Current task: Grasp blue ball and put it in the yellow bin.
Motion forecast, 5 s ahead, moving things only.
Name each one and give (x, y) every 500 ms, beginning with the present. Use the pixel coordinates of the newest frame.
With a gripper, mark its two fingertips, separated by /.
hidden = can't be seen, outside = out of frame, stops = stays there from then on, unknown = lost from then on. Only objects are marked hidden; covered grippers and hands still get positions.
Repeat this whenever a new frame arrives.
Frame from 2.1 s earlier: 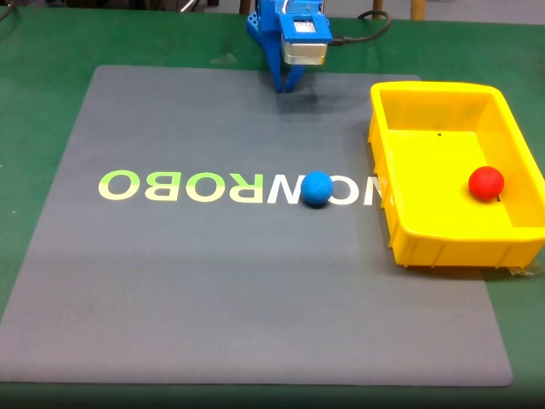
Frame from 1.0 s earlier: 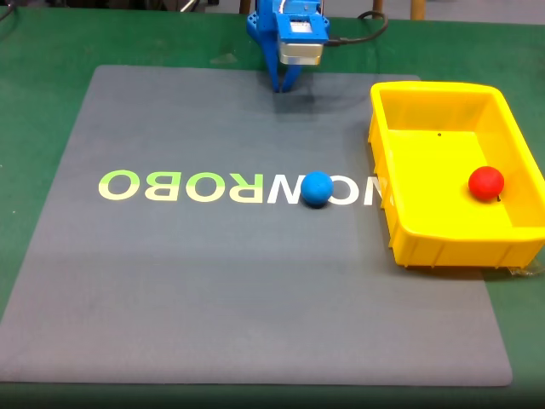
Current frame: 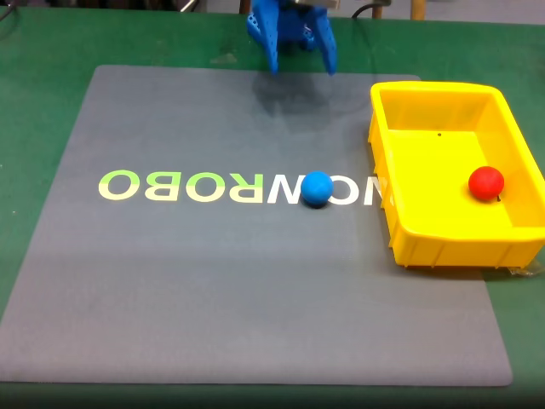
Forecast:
blue ball: (317, 188) (317, 188) (317, 188) (314, 188) (310, 189) (306, 189) (312, 179) (383, 104) (452, 89) (466, 114) (468, 148)
robot gripper: (274, 72)/(332, 74) (275, 114)/(336, 113) (276, 155)/(340, 152) (279, 178)/(337, 174) (284, 188)/(328, 186) (289, 198)/(320, 197) (297, 191)/(325, 189) (366, 118)/(400, 115) (437, 105)/(466, 94) (448, 103)/(487, 86) (444, 100)/(495, 77)

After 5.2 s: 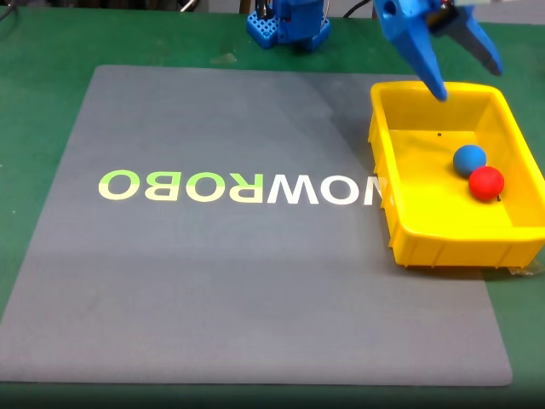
robot gripper: (443, 99)/(499, 74) (365, 32)/(376, 31) (304, 46)/(313, 46) (278, 58)/(286, 58) (271, 79)/(279, 79) (270, 90)/(278, 90) stops

